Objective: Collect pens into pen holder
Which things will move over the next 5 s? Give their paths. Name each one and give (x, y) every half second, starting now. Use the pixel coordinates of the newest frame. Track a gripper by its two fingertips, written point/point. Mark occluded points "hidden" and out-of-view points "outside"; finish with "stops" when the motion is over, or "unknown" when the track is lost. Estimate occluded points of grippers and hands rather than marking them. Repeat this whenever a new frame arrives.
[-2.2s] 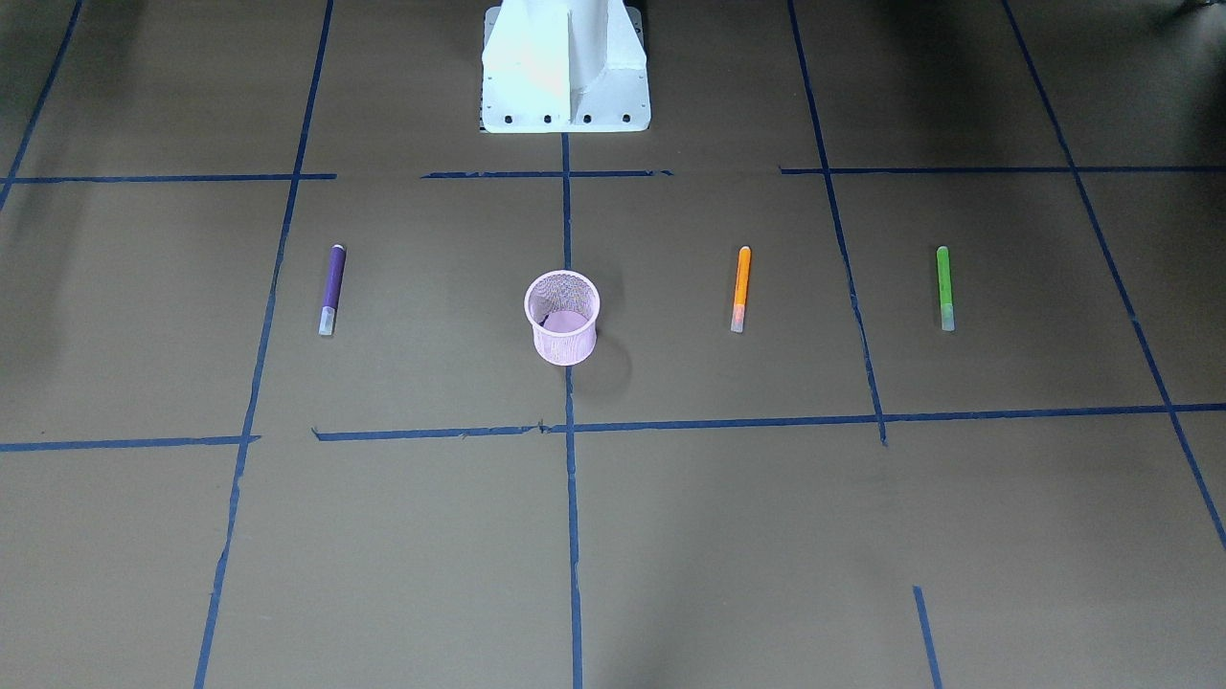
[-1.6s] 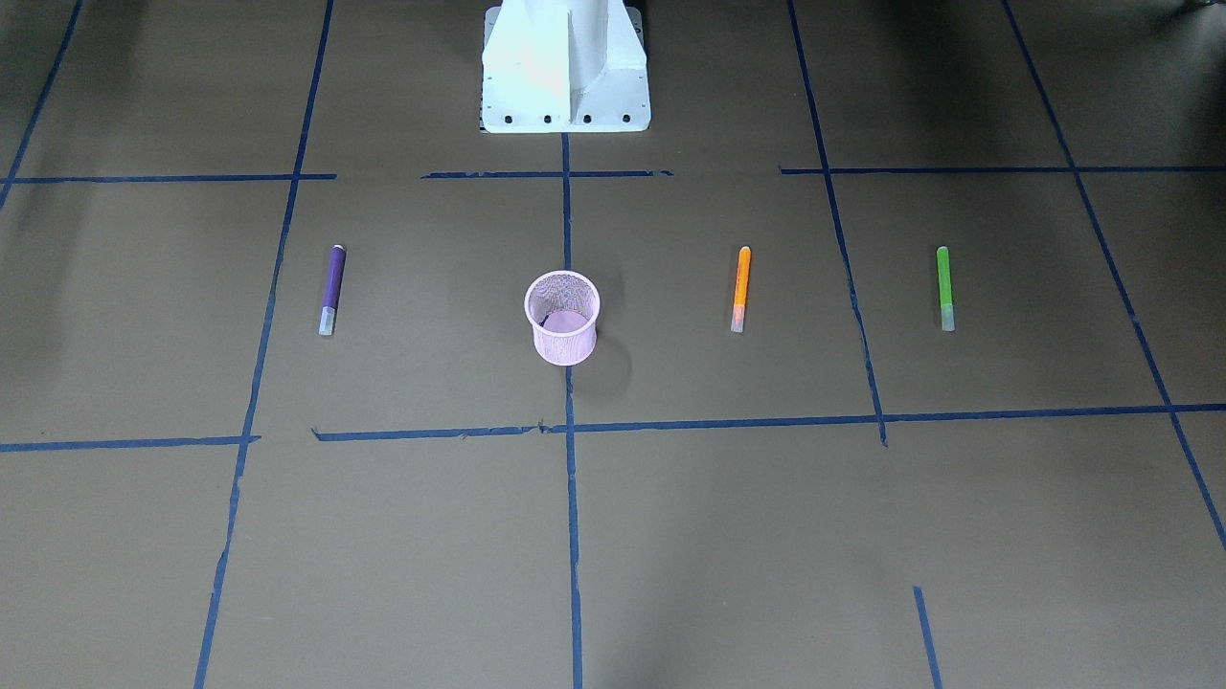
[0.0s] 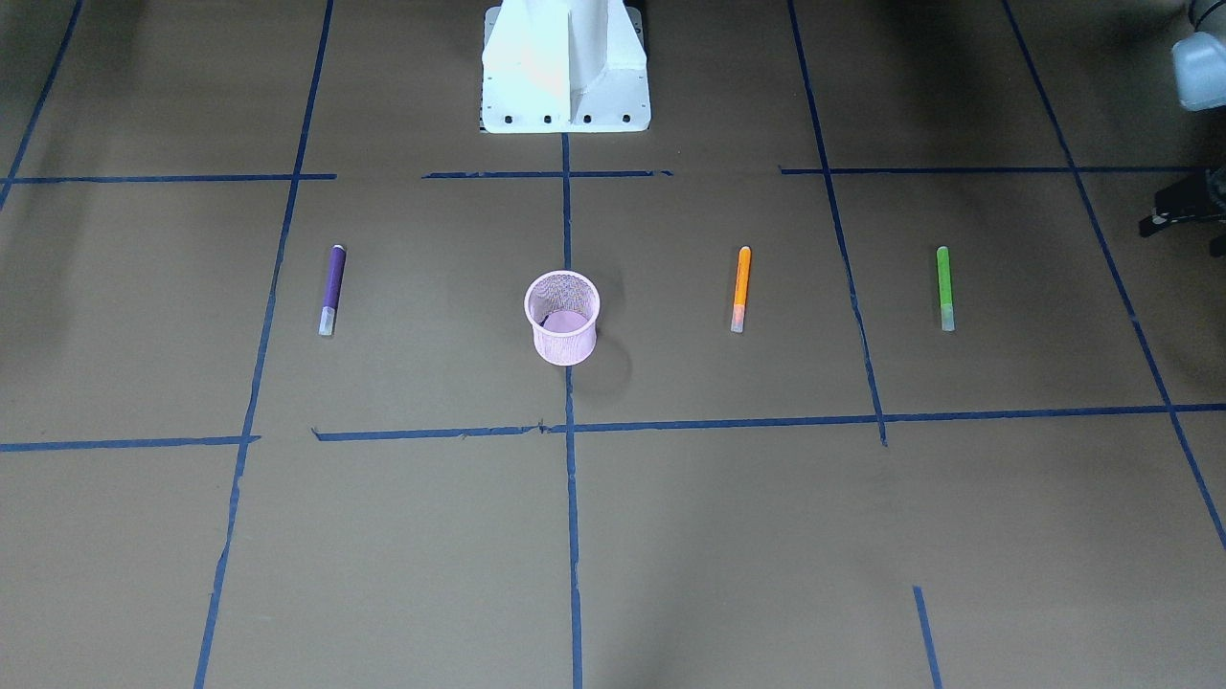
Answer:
green highlighter pen: (944, 289) (944, 289) (944, 289) (944, 289) (944, 289) (941, 288) (906, 286) (795, 289) (689, 285) (584, 281) (563, 294)
robot's left gripper: (1215, 248)/(1149, 229) (1076, 276)/(1013, 262) (1004, 298)/(942, 285) (976, 303)/(926, 292) (961, 306)/(926, 299) (949, 304)/(938, 301) (914, 303)/(903, 299) (796, 303)/(784, 296) (659, 287)/(646, 280) (585, 288)/(572, 281) (554, 304)/(541, 297)

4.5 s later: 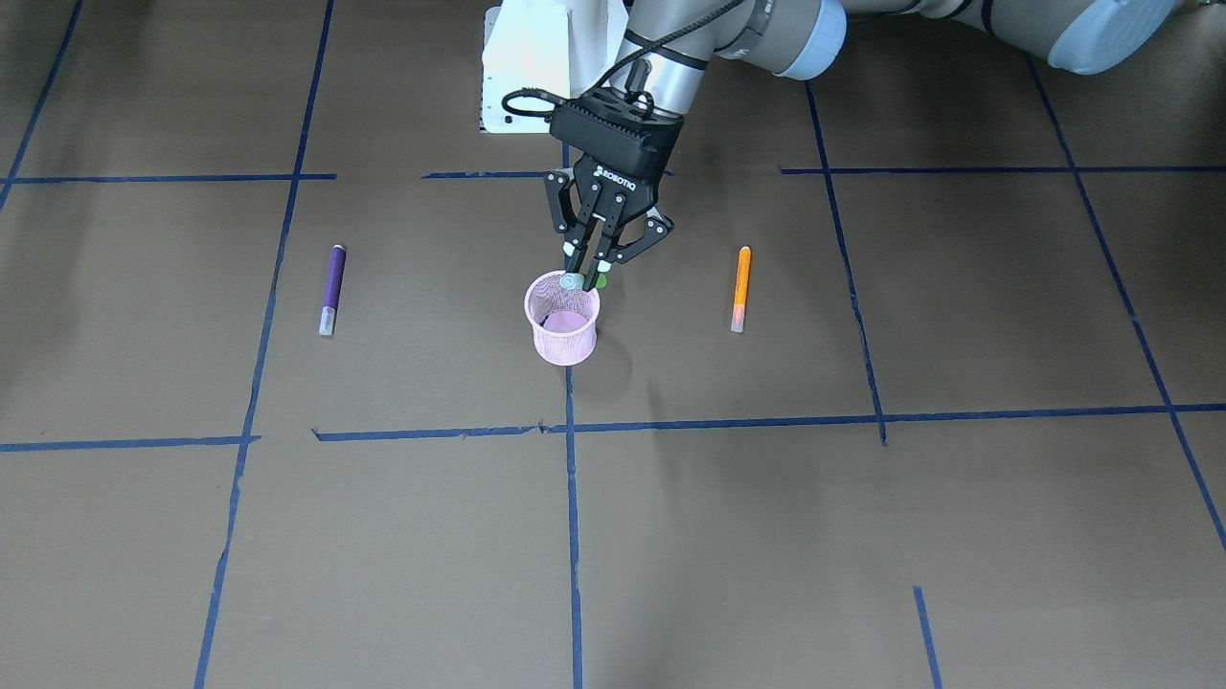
green highlighter pen: (584, 281) (563, 294) (555, 300) stops
robot's left gripper: (585, 288)/(572, 281) (554, 304)/(541, 297) (549, 304)/(536, 298) (566, 308)/(533, 296) (602, 304)/(529, 280) (654, 312)/(577, 290) (728, 310)/(654, 297) (749, 309)/(675, 296) stops

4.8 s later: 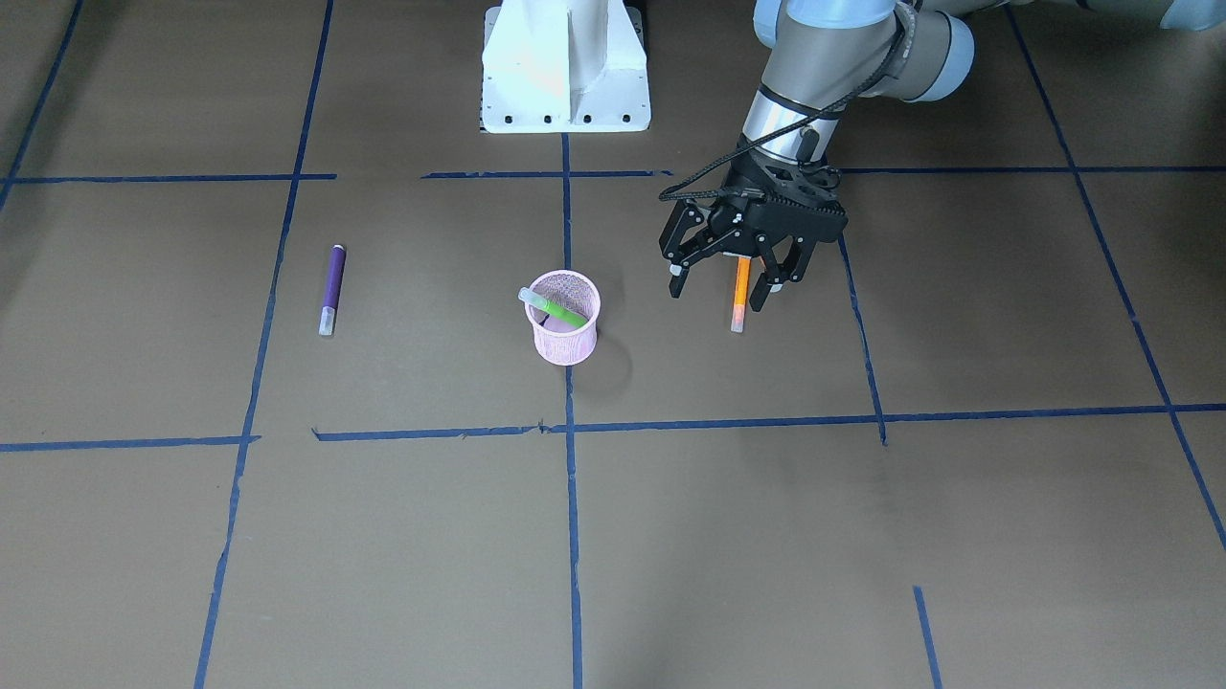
robot's left gripper: (749, 307)/(675, 294) (749, 307)/(675, 294) (750, 307)/(676, 294) (750, 307)/(676, 293) (749, 305)/(675, 292) (750, 304)/(676, 290) (751, 304)/(677, 290) (750, 303)/(676, 289) (747, 302)/(674, 288) (753, 305)/(681, 290) (771, 313)/(704, 296)
robot's right gripper: outside outside outside outside outside outside outside outside outside (79, 327)/(63, 334) (314, 313)/(300, 320)

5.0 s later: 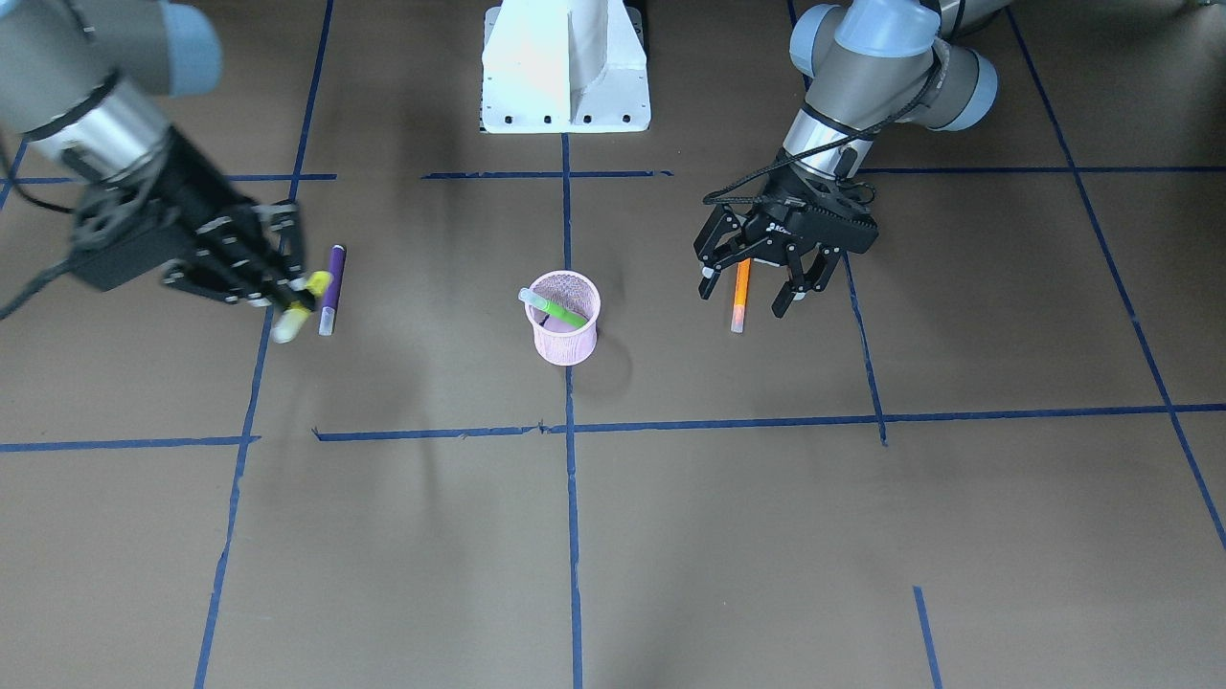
yellow highlighter pen: (301, 306) (400, 304) (498, 301) (549, 307) (565, 320) stops
robot's left gripper: (771, 313)/(704, 296) (765, 322)/(698, 305) (760, 336)/(695, 313) (759, 336)/(694, 312) (757, 333)/(693, 309) (750, 323)/(687, 299) (754, 300)/(691, 283) (761, 296)/(698, 277) (763, 298)/(701, 281) (764, 305)/(709, 290) (757, 307)/(719, 296)
robot's right gripper: (321, 312)/(306, 319) (473, 296)/(459, 302) (548, 304)/(534, 308) (568, 307)/(555, 312) (574, 305)/(551, 312) (585, 296)/(534, 311) (545, 304)/(484, 321) (438, 320)/(374, 333) (413, 318)/(349, 330) stops

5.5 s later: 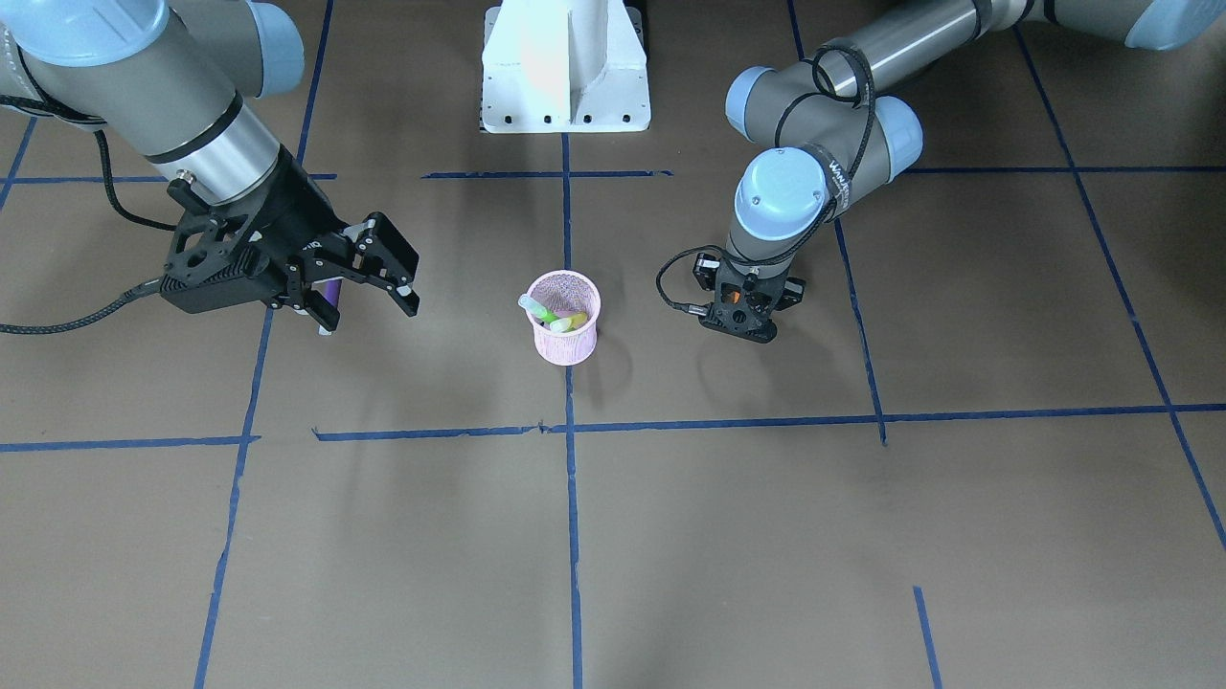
orange highlighter pen: (738, 289) (733, 283) (697, 286) (641, 292) (585, 299) (577, 304) stops
robot's left gripper: (753, 306)/(729, 299) (743, 301)/(732, 297) (702, 288)/(690, 284) (655, 316)/(641, 313) (596, 315)/(582, 311) (580, 308)/(566, 305) (584, 308)/(571, 305) (613, 310)/(563, 297) (637, 309)/(562, 286) (683, 320)/(609, 298) (692, 317)/(618, 295)
robot's right gripper: (417, 316)/(343, 329) (417, 315)/(342, 329) (405, 314)/(330, 327) (353, 313)/(275, 323) (327, 313)/(250, 320) (323, 315)/(247, 321) (320, 316)/(244, 322) (318, 317)/(243, 323) (323, 319)/(252, 319) (347, 325)/(282, 319) (354, 320)/(296, 312)

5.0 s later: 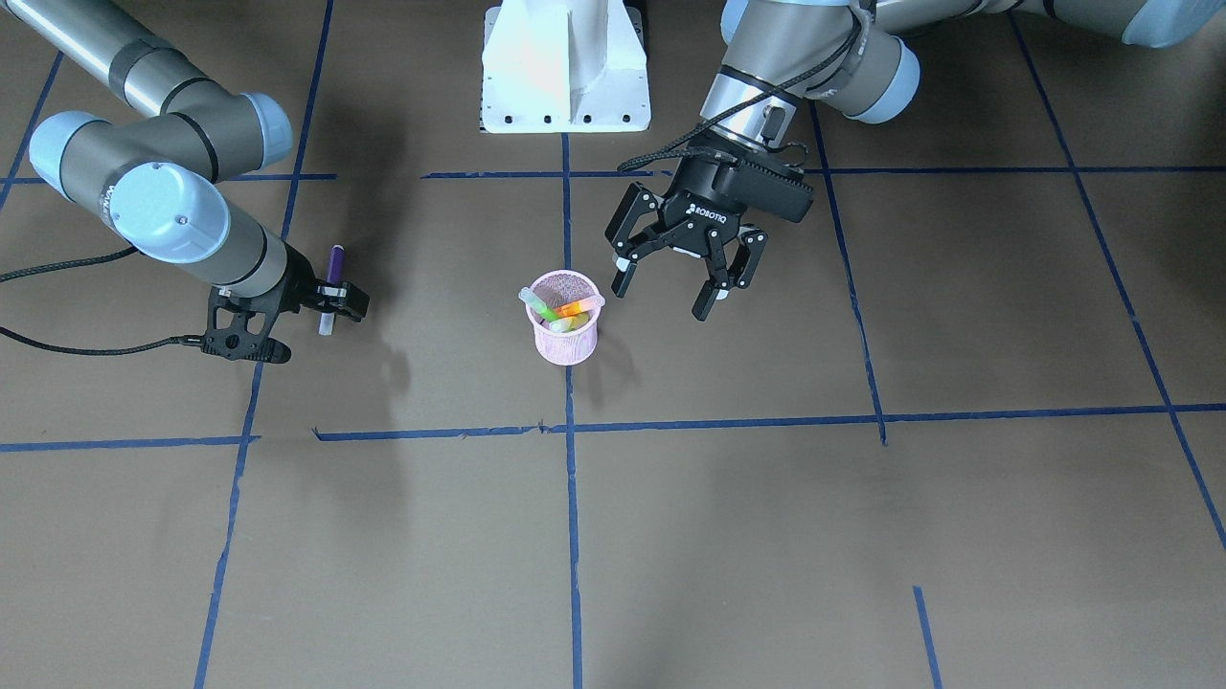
purple highlighter pen: (331, 289) (331, 289) (331, 289) (333, 289) (348, 290) (402, 293) (457, 297) (511, 298) (548, 295) (555, 298) (559, 311)
robot's left gripper: (692, 317)/(618, 295) (693, 317)/(619, 295) (699, 314)/(625, 293) (699, 313)/(626, 292) (699, 313)/(626, 291) (699, 313)/(626, 291) (721, 308)/(649, 287) (747, 303)/(679, 281) (758, 305)/(690, 282) stops
robot's right gripper: (354, 320)/(296, 312) (352, 315)/(302, 307) (352, 310)/(308, 303) (350, 308)/(312, 301) (338, 306)/(326, 304) (370, 299)/(358, 299) (454, 299)/(440, 301) (524, 307)/(510, 309) (559, 302)/(545, 305) stops

